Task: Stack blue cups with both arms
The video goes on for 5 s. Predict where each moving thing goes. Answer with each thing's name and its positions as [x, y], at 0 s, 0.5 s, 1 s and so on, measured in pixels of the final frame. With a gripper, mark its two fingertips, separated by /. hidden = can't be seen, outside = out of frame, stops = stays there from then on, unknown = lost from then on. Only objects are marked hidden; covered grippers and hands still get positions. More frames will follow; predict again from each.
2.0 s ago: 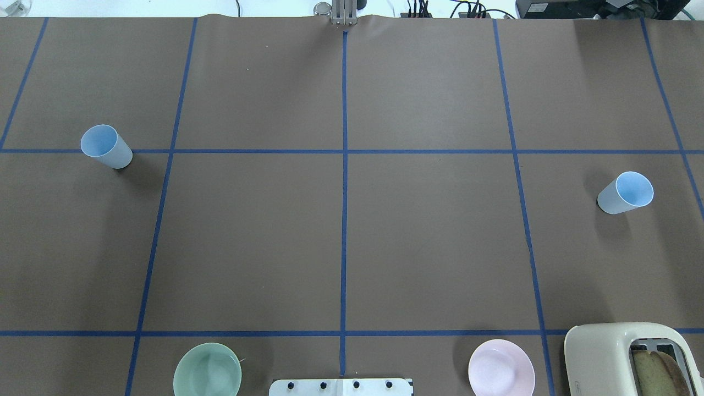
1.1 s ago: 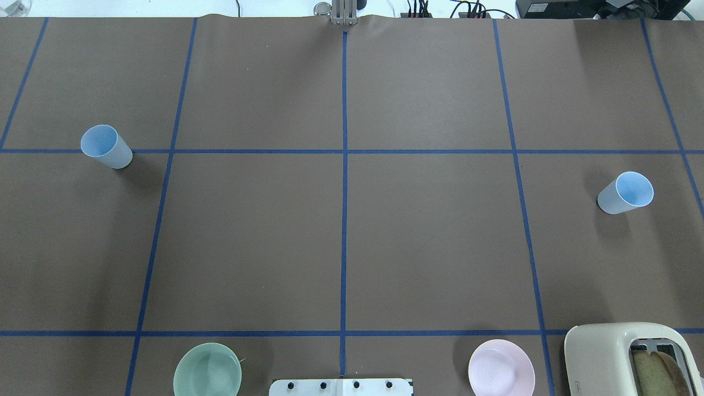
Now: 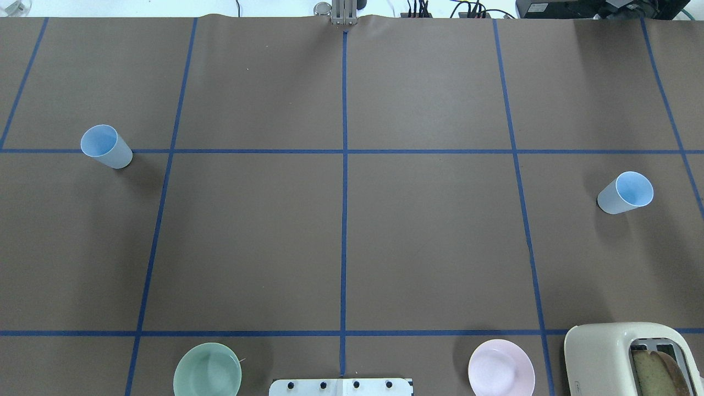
light blue cup: [107, 146] [107, 146] [107, 146] [107, 146] [107, 146] [118, 142] [184, 136] [282, 167] [332, 199] [339, 211] [343, 218]
robot's left gripper: outside outside outside/[37, 121] [51, 124]/[88, 131] [81, 134]/[107, 140] [107, 136]/[109, 136] [153, 116]/[154, 117] [282, 167]/[284, 167] [322, 208]/[323, 208] [326, 213]/[328, 214] [318, 210]/[339, 212]
robot's right gripper: outside outside [689, 83]/outside [693, 97]/outside [694, 98]/outside [696, 101]/outside stops

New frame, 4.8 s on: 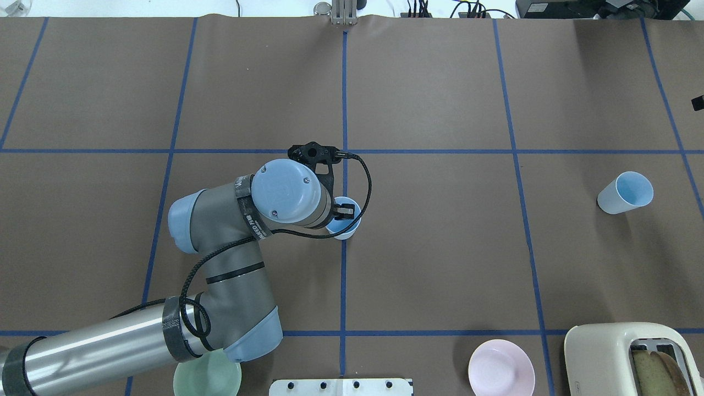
light blue cup: [626, 192] [626, 192] [626, 192] [626, 192] [626, 192] [626, 192] [626, 192] [622, 188] [587, 177] [491, 176] [395, 174]
robot's left gripper: [325, 214]/[331, 214] [288, 188]/[329, 194] [150, 119]/[193, 131] outside outside outside outside outside outside stops
robot's right gripper: [697, 105]/outside [698, 106]/outside [702, 115]/outside [698, 140]/outside [682, 165]/outside [649, 180]/[684, 168] [634, 187]/[666, 176] [640, 184]/[643, 182] [616, 156]/[617, 156] [494, 124]/[495, 124] [398, 153]/[400, 153]

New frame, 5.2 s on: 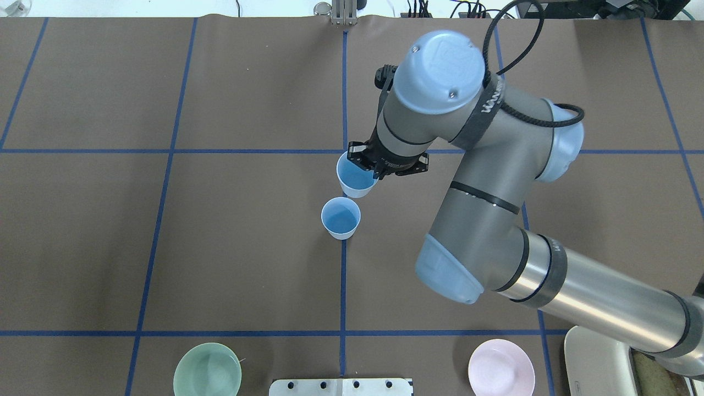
light blue cup: [356, 174] [344, 207] [342, 215] stops
robot's right gripper: [378, 173]/[379, 174] [364, 206]/[365, 206] [361, 213]/[363, 213] [356, 213]/[367, 214] [350, 188]/[394, 194] [436, 119]/[484, 121] [610, 73]/[660, 63] outside outside outside outside

